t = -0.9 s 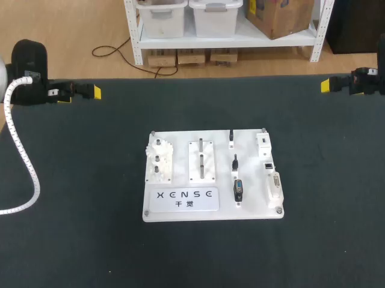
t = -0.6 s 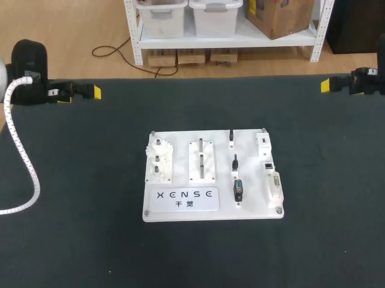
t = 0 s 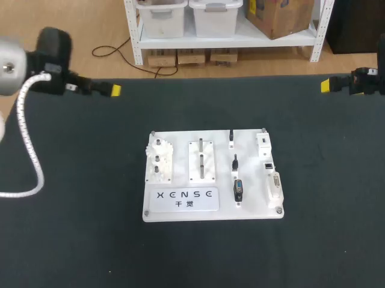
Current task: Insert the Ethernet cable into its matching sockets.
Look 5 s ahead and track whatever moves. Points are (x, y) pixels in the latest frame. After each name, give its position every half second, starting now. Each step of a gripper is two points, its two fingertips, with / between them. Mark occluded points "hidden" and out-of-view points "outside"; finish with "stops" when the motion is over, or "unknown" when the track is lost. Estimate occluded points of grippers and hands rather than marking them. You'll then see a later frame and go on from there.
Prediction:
robot's left gripper: (90, 84)/(116, 92) (145, 93)/(162, 116) (168, 118)/(176, 153) (175, 132)/(180, 165) (178, 132)/(181, 164) stops
robot's right gripper: (323, 89)/(350, 91) (324, 89)/(350, 91) (323, 89)/(350, 91) (323, 89)/(350, 91) (323, 89)/(350, 91) (280, 109)/(309, 108) (234, 143)/(268, 139) (224, 158)/(260, 153) (220, 163)/(256, 158) (229, 164)/(246, 161) (235, 163)/(239, 163)

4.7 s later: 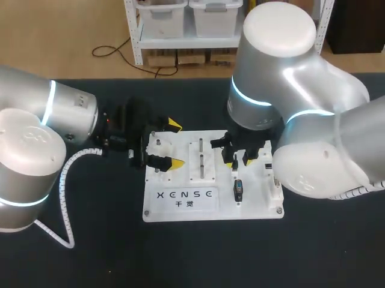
black Ethernet plug: (235, 164) (238, 160) (245, 158) (259, 158) (270, 158) (271, 157) (271, 158) stops
robot's right gripper: (231, 165)/(245, 163) (234, 162)/(239, 162) (246, 155)/(251, 154) (264, 155)/(270, 154) (269, 157)/(274, 157) (269, 157)/(275, 156) (269, 158)/(274, 157) stops

